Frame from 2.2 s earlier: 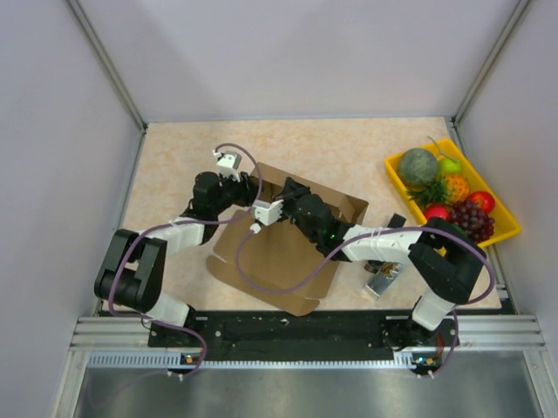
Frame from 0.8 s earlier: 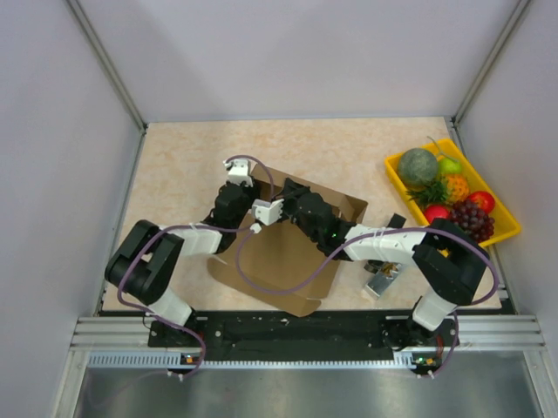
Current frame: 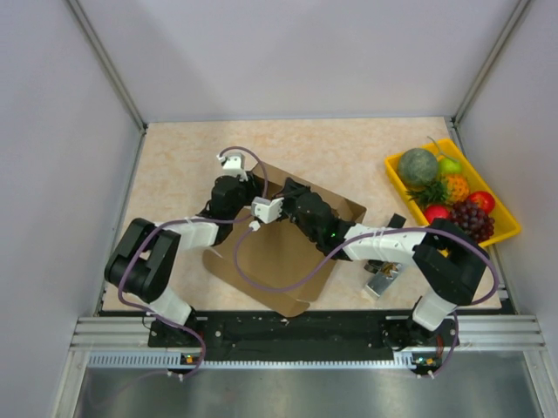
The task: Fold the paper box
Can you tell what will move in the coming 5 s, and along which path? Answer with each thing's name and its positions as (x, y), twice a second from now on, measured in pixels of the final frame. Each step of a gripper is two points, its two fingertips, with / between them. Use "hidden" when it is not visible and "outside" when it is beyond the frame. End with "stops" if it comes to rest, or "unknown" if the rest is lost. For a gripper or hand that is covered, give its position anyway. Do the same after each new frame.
robot's left gripper: (253, 185)/(261, 184) (262, 183)/(262, 183) (249, 188)/(258, 187) (256, 183)/(264, 182) (262, 183)/(266, 183) (252, 186)/(263, 183) (265, 181)/(266, 181) (248, 188)/(264, 183) (231, 184)/(247, 180) (253, 144)/(263, 139) (259, 163)/(267, 159)
robot's right gripper: (286, 180)/(286, 180) (289, 178)/(289, 178) (284, 180)/(284, 180) (287, 179)/(287, 179) (288, 177)/(288, 177) (285, 179)/(285, 179) (287, 178)/(287, 178) (284, 180)/(284, 179) (282, 193)/(286, 180) (285, 199)/(296, 176) (315, 170)/(338, 155)

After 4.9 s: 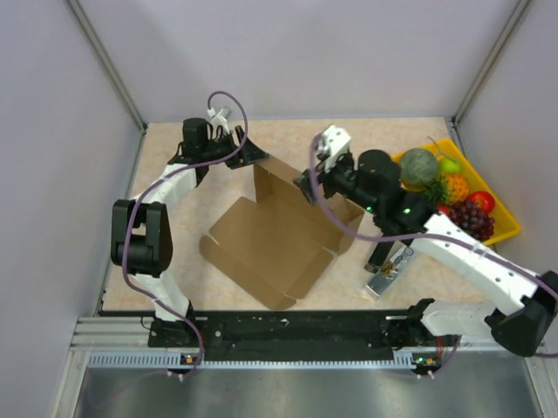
brown cardboard box: (280, 232) (279, 234) (277, 236) (279, 233) (279, 232) (275, 231) (272, 229) stops
robot's left gripper: (258, 159)/(267, 155) (257, 166)/(262, 165) (246, 179)/(258, 175) (225, 164)/(240, 163) (284, 238)/(291, 241) (285, 237)/(293, 239) (293, 241)/(303, 246) (293, 227)/(308, 235) (224, 176)/(250, 173) (214, 172)/(234, 164) (226, 170)/(232, 167)
robot's right gripper: (295, 178)/(318, 156) (333, 200)/(350, 198) (346, 215)/(368, 213) (354, 224)/(376, 220) (342, 237)/(363, 235) (351, 232)/(359, 233) (351, 223)/(351, 223) (348, 209)/(349, 209) (340, 199)/(340, 199) (339, 192)/(339, 192) (339, 186)/(340, 186)

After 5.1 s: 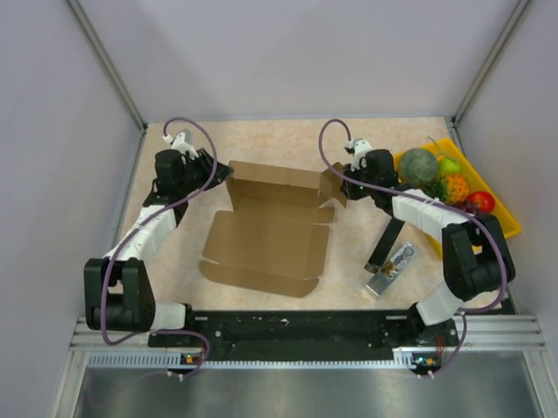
robot's right gripper: (342, 188)/(345, 187) (349, 214)/(366, 216) (334, 222)/(345, 227) (329, 213)/(337, 219) (329, 212)/(330, 213) (317, 211)/(321, 213) (311, 207)/(314, 209) (310, 210)/(312, 211) (312, 214)/(313, 215) (313, 209)/(321, 212) (344, 219)/(362, 219)

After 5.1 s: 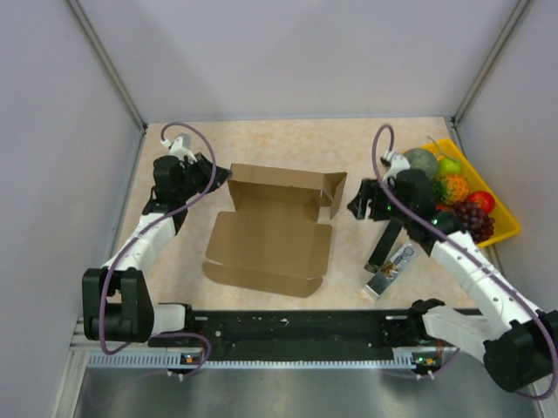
brown cardboard box: (272, 229) (272, 229) (272, 229) (272, 229) (274, 232) (273, 230) (269, 219) stops
robot's left gripper: (228, 173)/(230, 172) (228, 173)/(230, 172) (228, 173)/(230, 172) (229, 173)/(230, 172) (229, 173)/(231, 173) (221, 181)/(233, 177) (285, 223)/(285, 223) (312, 245)/(312, 245) (312, 248)/(312, 248) stops
robot's right gripper: (350, 205)/(368, 204) (340, 175)/(356, 165) (339, 180)/(348, 171) (333, 185)/(337, 181) (336, 184)/(336, 184) (336, 184)/(336, 183) (335, 181)/(335, 181) (335, 182)/(335, 182) (334, 182)/(334, 182) (333, 184)/(333, 184) (331, 189)/(331, 189)

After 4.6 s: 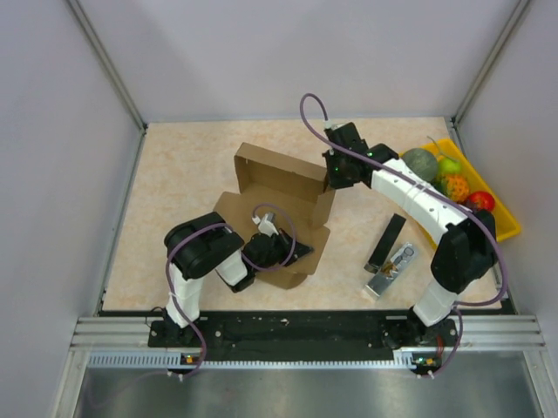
robot's left gripper: (313, 248)/(313, 248) (315, 249)/(315, 249) (308, 243)/(314, 247) (266, 154)/(286, 177) (295, 173)/(300, 198) (303, 178)/(305, 192) (302, 177)/(303, 184) (302, 176)/(303, 182) (302, 176)/(303, 182) (302, 176)/(303, 182) (293, 174)/(297, 187)
robot's right gripper: (332, 185)/(332, 185) (331, 189)/(331, 189) (330, 187)/(330, 187) (326, 184)/(326, 184) (323, 184)/(323, 184) (320, 185)/(320, 185) (316, 182)/(326, 182) (323, 193)/(347, 187) (306, 208)/(321, 197) (302, 190)/(314, 184) (309, 181)/(309, 181)

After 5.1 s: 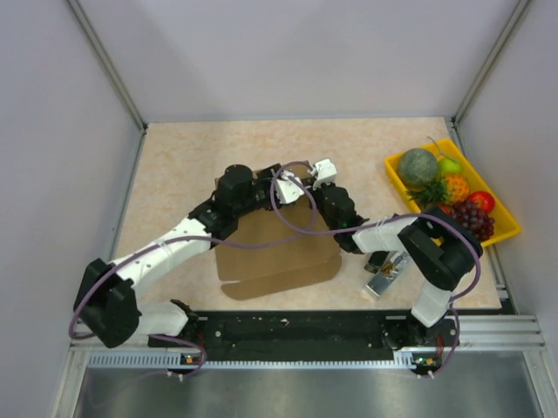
brown cardboard box: (274, 230) (268, 239) (271, 241) (276, 240) (277, 241) (280, 239) (283, 235) (285, 234) (290, 235) stops
robot's left gripper: (285, 172)/(293, 189) (252, 211)/(270, 230) (258, 195)/(274, 214) (270, 191)/(282, 208) (276, 198)/(288, 213) (266, 212)/(280, 228) (254, 224)/(270, 239) (198, 203)/(226, 201) (227, 179)/(242, 173) (238, 182)/(249, 179) (241, 184)/(251, 180)
robot's right gripper: (309, 181)/(310, 181) (291, 181)/(292, 181) (296, 183)/(296, 183) (302, 182)/(303, 182) (304, 182)/(305, 182) (304, 184)/(305, 183) (311, 179)/(312, 179) (314, 179)/(315, 179) (314, 179)/(316, 178) (311, 181)/(315, 179) (308, 174)/(308, 174)

